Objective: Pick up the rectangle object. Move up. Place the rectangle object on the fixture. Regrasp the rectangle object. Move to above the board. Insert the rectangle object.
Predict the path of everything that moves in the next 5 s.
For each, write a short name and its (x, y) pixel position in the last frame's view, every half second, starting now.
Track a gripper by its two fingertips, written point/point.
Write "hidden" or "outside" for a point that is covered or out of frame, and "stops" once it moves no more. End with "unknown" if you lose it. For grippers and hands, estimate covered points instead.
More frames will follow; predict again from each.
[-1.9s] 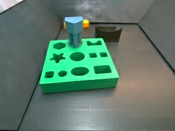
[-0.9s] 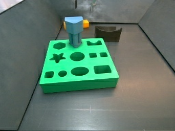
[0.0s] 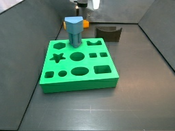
orange rectangular block: (76, 25) (76, 25) (76, 25) (76, 26) (77, 25) (77, 19) (77, 11) (76, 2) (77, 1) (82, 1) (89, 1)
gripper: (88, 21)/(78, 16) (86, 27)/(79, 22) (85, 29)/(82, 26) (85, 28)/(83, 25) (86, 28)/(83, 25) (86, 22)/(83, 20) (86, 14)/(84, 12) (86, 4)/(83, 2) outside (95, 5)/(88, 4) (98, 8)/(90, 7)

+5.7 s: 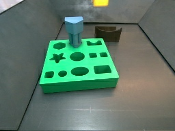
orange rectangular block: (100, 2) (107, 1) (110, 5) (110, 16) (110, 25) (109, 26) stops
gripper: (104, 2)/(96, 3) (111, 2)/(103, 2) (112, 12)/(105, 12) (111, 26)/(104, 26) (111, 33)/(104, 32) (116, 32)/(101, 32) (119, 20)/(102, 20) (122, 11)/(104, 10) outside outside outside

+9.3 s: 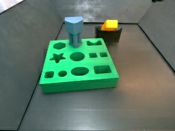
orange rectangular block: (109, 26) (109, 26) (109, 26) (109, 26) (111, 15) (111, 3) hidden hidden hidden (88, 0) (87, 0)
gripper: outside (122, 4)/(103, 3) (120, 18)/(102, 17) (115, 27)/(105, 27) (115, 15)/(107, 15) outside outside outside outside outside outside

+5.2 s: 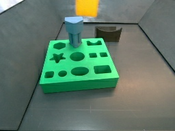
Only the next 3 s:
orange rectangular block: (87, 0) (101, 10) (113, 20) (116, 29) (114, 40) (107, 47) (101, 54)
gripper: outside outside (125, 6)/(109, 7) (124, 18)/(108, 19) (120, 32)/(106, 34) (110, 43)/(96, 45) (108, 48)/(94, 50)

